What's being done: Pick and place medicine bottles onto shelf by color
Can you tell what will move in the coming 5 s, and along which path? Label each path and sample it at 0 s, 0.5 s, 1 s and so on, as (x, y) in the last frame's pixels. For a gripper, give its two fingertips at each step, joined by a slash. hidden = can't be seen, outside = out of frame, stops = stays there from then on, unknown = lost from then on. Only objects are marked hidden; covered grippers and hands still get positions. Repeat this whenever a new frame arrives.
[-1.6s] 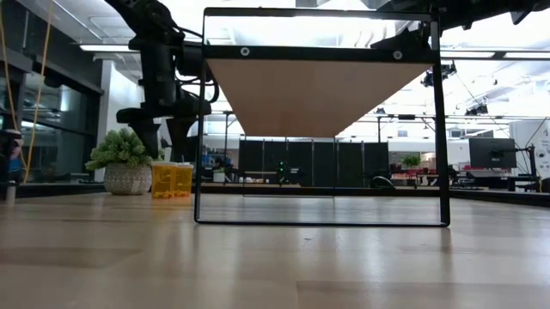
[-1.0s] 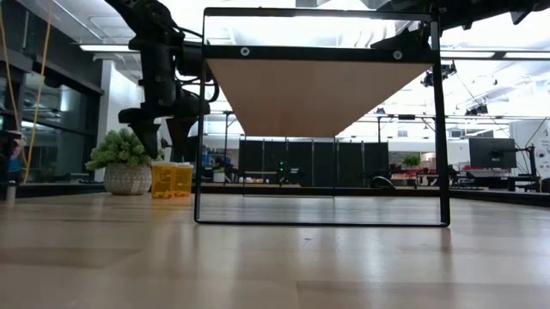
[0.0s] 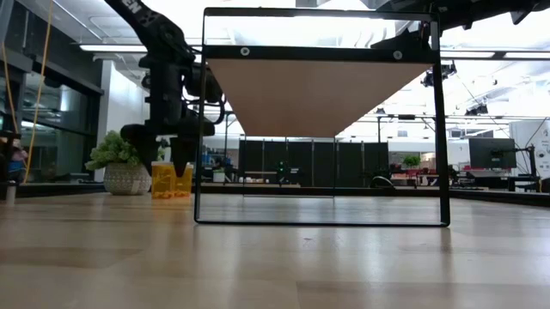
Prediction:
orange pill bottle with white cap: (162, 180) (162, 180) (162, 180) (162, 180) (162, 171) (181, 125) (211, 76) hidden hidden hidden hidden
robot's left gripper: (152, 174)/(177, 175) (152, 174)/(177, 176) (152, 174)/(176, 176) (156, 174)/(175, 176) (158, 174)/(173, 175) (174, 118)/(187, 113) (223, 75)/(234, 68) (237, 99)/(249, 94) (246, 99)/(258, 94) (252, 97)/(264, 92) (248, 99)/(258, 95)

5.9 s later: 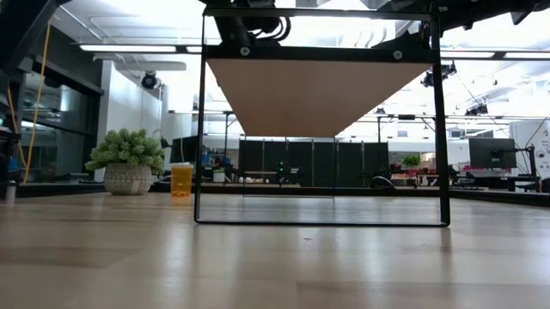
robot's left gripper: (252, 107)/(262, 103) (250, 108)/(263, 102) (249, 42)/(263, 30) outside (193, 7)/outside (193, 8)/outside (193, 9)/outside (193, 18)/outside stops
robot's right gripper: (369, 21)/(371, 49) (369, 21)/(371, 49) (369, 21)/(371, 49) (370, 22)/(371, 49) (368, 12)/(368, 39) (368, 12)/(368, 39) (438, 42)/(452, 68) outside outside outside outside

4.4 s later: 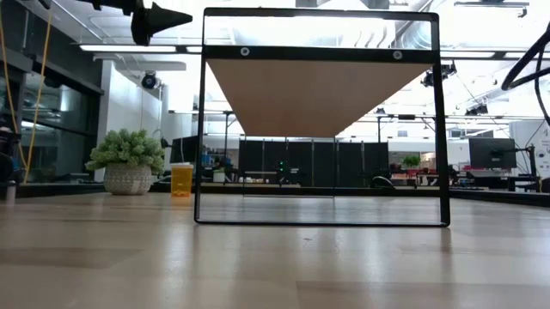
orange pill bottle with white cap: hidden hidden hidden hidden (340, 36) (287, 37) (277, 35) (270, 32) (269, 30) (259, 49) hidden
robot's left gripper: (193, 18)/outside (193, 18)/outside (193, 18)/outside (193, 18)/outside (193, 18)/outside (225, 23)/(229, 8) (257, 35)/(257, 35) (260, 42)/(260, 42) (260, 42)/(260, 42) (203, 7)/(203, 7) outside
robot's right gripper: outside outside outside outside (334, 20)/(344, 35) (295, 26)/(301, 41) (282, 22)/(288, 36) (273, 21)/(280, 35) (262, 14)/(270, 29) (252, 40)/(260, 50) (251, 84)/(261, 87)

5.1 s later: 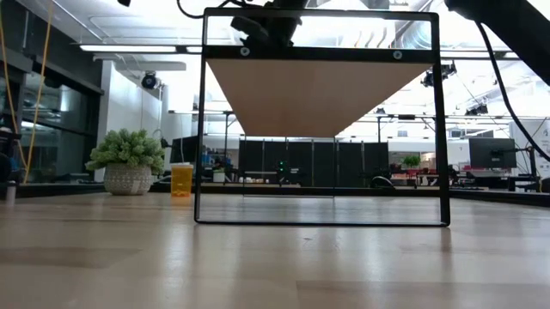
robot's right gripper: (251, 84)/(262, 87) (251, 84)/(262, 88) (253, 85)/(264, 89) (252, 84)/(263, 88) (251, 84)/(262, 88) (250, 82)/(264, 87) (299, 46)/(302, 60) outside/(336, 27) outside outside outside

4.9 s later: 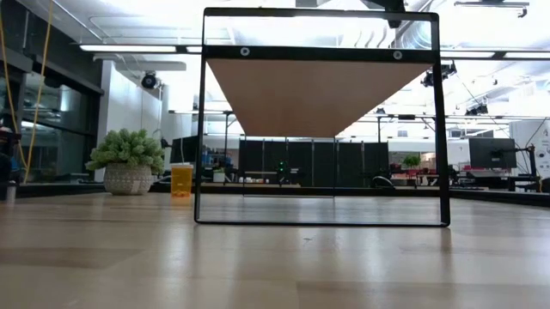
robot's left gripper: outside (82, 11)/outside outside outside outside outside outside outside outside outside outside
robot's right gripper: outside (356, 3)/(356, 4) (361, 17)/(361, 17) (363, 22)/(363, 22) (363, 23)/(363, 23) (364, 25)/(364, 25) (365, 26)/(365, 26) stops

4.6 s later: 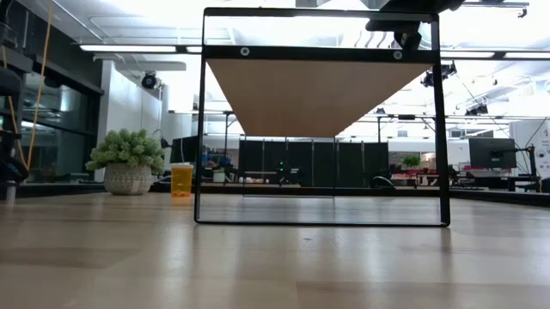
orange pill bottle with white cap: hidden hidden hidden (154, 17) (260, 23) hidden hidden hidden hidden hidden hidden
robot's left gripper: outside outside outside (163, 17)/(157, 2) (268, 36)/(269, 28) (284, 77)/(287, 74) (281, 83)/(284, 80) (277, 86)/(279, 84) (277, 88)/(280, 85) (277, 88)/(280, 86) (292, 61)/(297, 56)
robot's right gripper: (367, 29)/(367, 29) (367, 29)/(367, 29) (367, 29)/(367, 29) (364, 24)/(364, 24) (357, 16)/(357, 16) (341, 11)/(341, 11) (346, 1)/(346, 1) stops

